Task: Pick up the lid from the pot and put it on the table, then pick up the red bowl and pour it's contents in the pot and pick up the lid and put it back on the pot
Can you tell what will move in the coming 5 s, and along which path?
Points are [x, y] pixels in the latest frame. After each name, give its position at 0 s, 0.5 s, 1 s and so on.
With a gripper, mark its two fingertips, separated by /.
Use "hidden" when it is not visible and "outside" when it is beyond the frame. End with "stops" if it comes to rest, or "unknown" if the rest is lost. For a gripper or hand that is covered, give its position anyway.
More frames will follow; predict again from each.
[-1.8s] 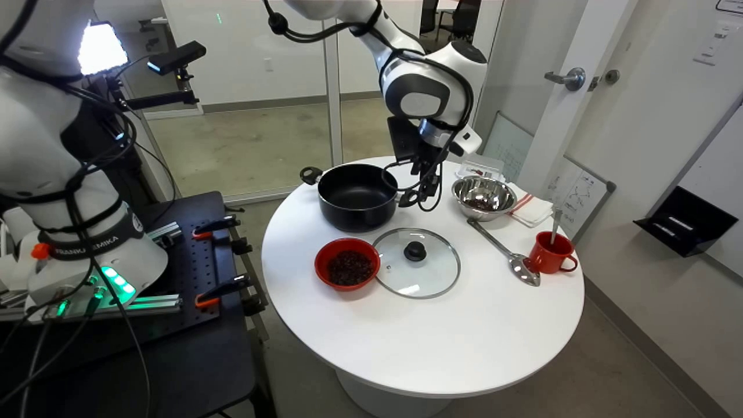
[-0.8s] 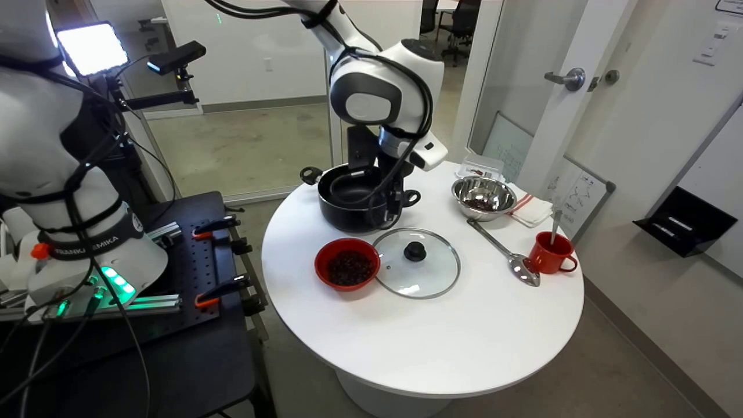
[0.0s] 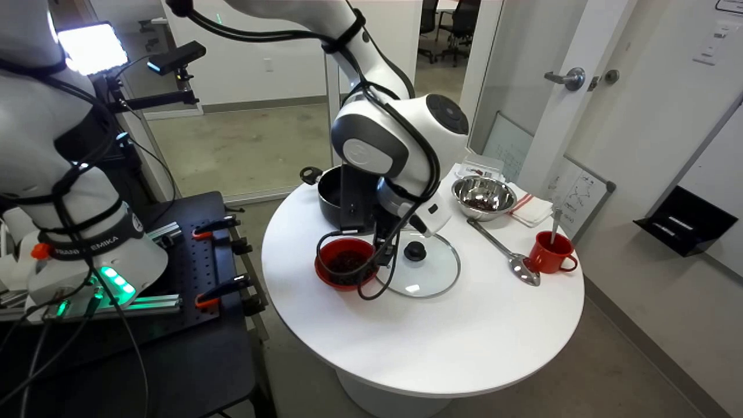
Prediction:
gripper: [374, 263]/[372, 229] [353, 269]/[346, 233] [358, 282]/[352, 247] [365, 289]/[359, 254] [363, 292]/[358, 257] [359, 291]/[354, 256] [355, 291]/[351, 256] [354, 293]/[350, 258] [353, 291]/[349, 261] [351, 290]/[348, 263] [348, 284]/[347, 272]

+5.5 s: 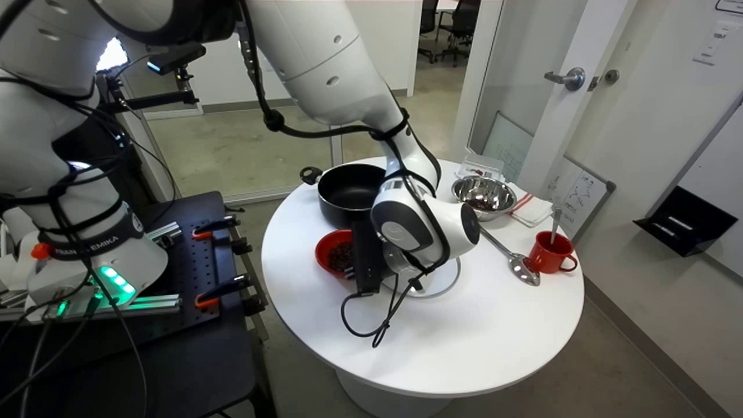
red bowl: [347, 254] [350, 252] [354, 244] [360, 225] [363, 199] [365, 183] [364, 178] stops
gripper: [347, 278]/[347, 275] [348, 276]/[347, 273] [357, 265]/[357, 263] [365, 247]/[364, 244] [368, 210]/[368, 208] [367, 187]/[367, 184] [364, 182]/[363, 180] stops

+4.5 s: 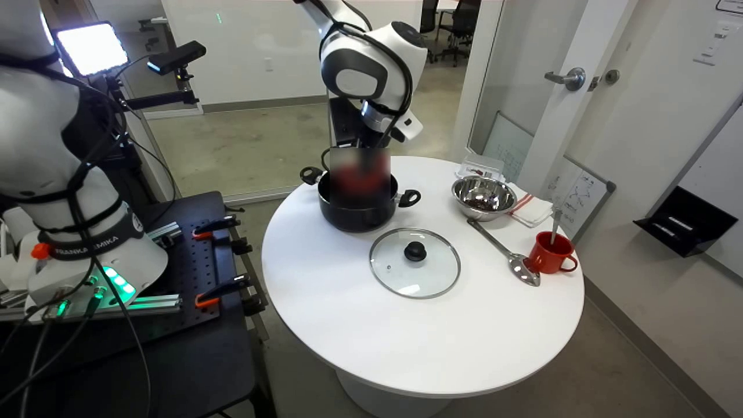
red bowl: [361, 178] [359, 177] [358, 175] [358, 174] [361, 173] [365, 171] [369, 170] [372, 170] [378, 174] [381, 178] [382, 178]
gripper: [361, 179]/[360, 177] [360, 179]/[359, 177] [360, 179]/[359, 177] [361, 178]/[360, 176] [365, 179]/[364, 177] [368, 180]/[367, 179] [372, 179]/[371, 177] [374, 182]/[373, 180] [379, 184]/[377, 182] [383, 189]/[382, 187] [384, 187]/[382, 186]

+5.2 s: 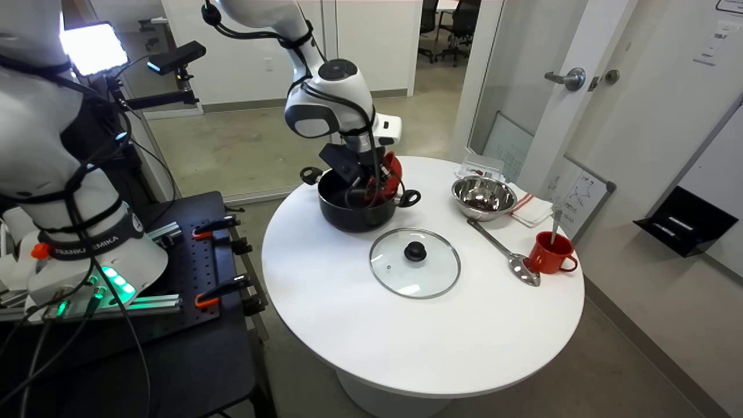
red bowl: [382, 178] [384, 175] [389, 170] [395, 163] [399, 156] [399, 155] [395, 158] [397, 151] [401, 140] [401, 138] [394, 143]
gripper: [385, 186]/[383, 184] [386, 184]/[385, 183] [391, 176]/[389, 175] [397, 164]/[395, 164] [399, 158]/[397, 157] [403, 155]/[401, 155] [395, 161]/[394, 161] [397, 152]/[395, 151] [402, 139]/[400, 139] [402, 136]/[400, 136] [395, 141]/[393, 141]

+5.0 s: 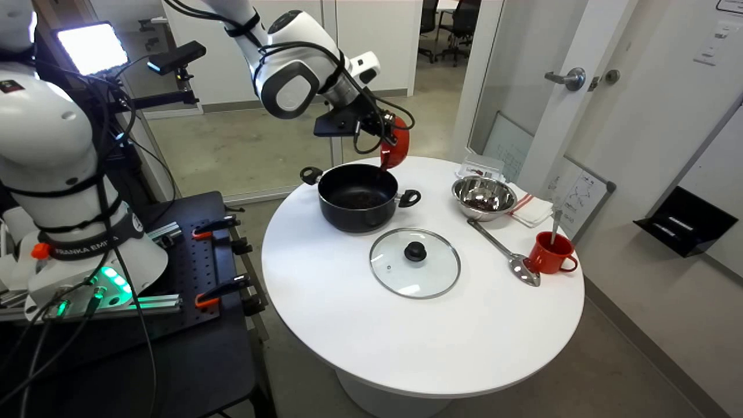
red bowl: [394, 143] [377, 153] [367, 157] [367, 157] [369, 156] [379, 152] [388, 149] [395, 144] [395, 137] [393, 139] [389, 147]
gripper: [395, 141]/[393, 141] [370, 159]/[368, 159] [368, 158]/[366, 157] [368, 158]/[366, 157] [368, 158]/[366, 158] [378, 162]/[376, 161] [394, 152]/[392, 152] [395, 139]/[393, 140] [394, 129]/[392, 130] [391, 129]/[389, 130] [385, 138]/[384, 139]

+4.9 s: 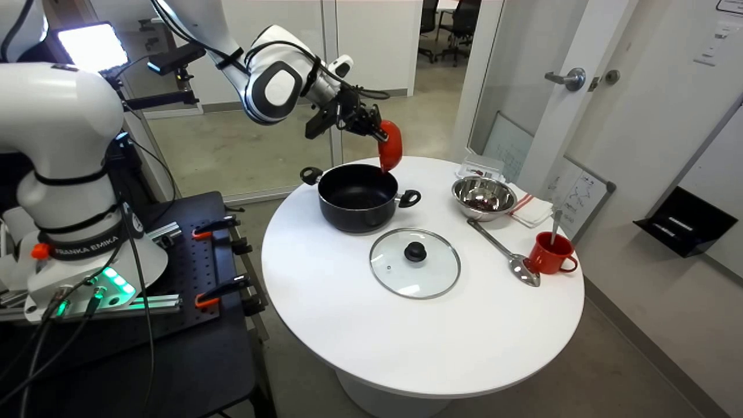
red bowl: [389, 146] [387, 150] [387, 161] [390, 167] [396, 165] [409, 169] [417, 178] [427, 196] [438, 199] [445, 224] [440, 252]
gripper: [386, 137]/[384, 138] [382, 141]/[380, 142] [381, 150]/[380, 151] [384, 158]/[382, 159] [389, 160]/[388, 160] [402, 171]/[401, 170] [409, 184]/[408, 182] [410, 204]/[410, 202] [413, 207]/[414, 205] [412, 233]/[413, 230] [406, 262]/[408, 259]

